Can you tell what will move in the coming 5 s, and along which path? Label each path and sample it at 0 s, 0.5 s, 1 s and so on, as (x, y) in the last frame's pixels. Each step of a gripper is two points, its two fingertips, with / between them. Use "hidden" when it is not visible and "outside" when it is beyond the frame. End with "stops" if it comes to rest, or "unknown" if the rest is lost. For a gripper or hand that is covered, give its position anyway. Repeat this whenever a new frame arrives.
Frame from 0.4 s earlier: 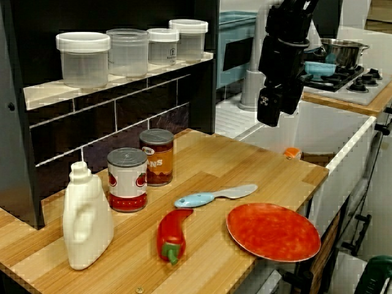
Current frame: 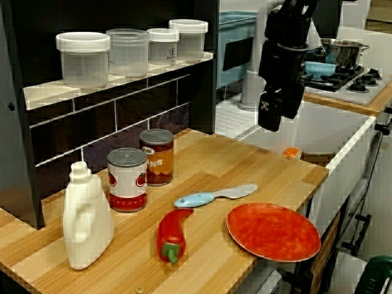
black robot gripper: (269, 129)/(290, 117) (254, 144)/(269, 128) (239, 158)/(249, 140) (224, 172)/(229, 151) (215, 177)/(218, 155) (208, 179)/(210, 157) (201, 184)/(203, 162) (196, 192)/(197, 170) (194, 198)/(196, 177) (199, 199)/(201, 179) (205, 201)/(206, 182)

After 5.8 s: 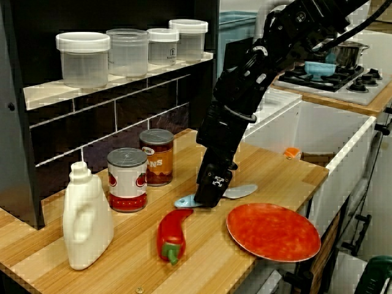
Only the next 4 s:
toy knife with light blue handle: (216, 195) (217, 195) (219, 195) (222, 194) (226, 193) (229, 192) stops
black robot gripper: (205, 205)/(207, 186) (202, 203)/(204, 188) (198, 202)/(201, 191) (200, 194)/(202, 186) (205, 183)/(206, 176) (208, 180)/(209, 173) (204, 207)/(206, 199) (208, 207)/(210, 196) (217, 190)/(219, 176)

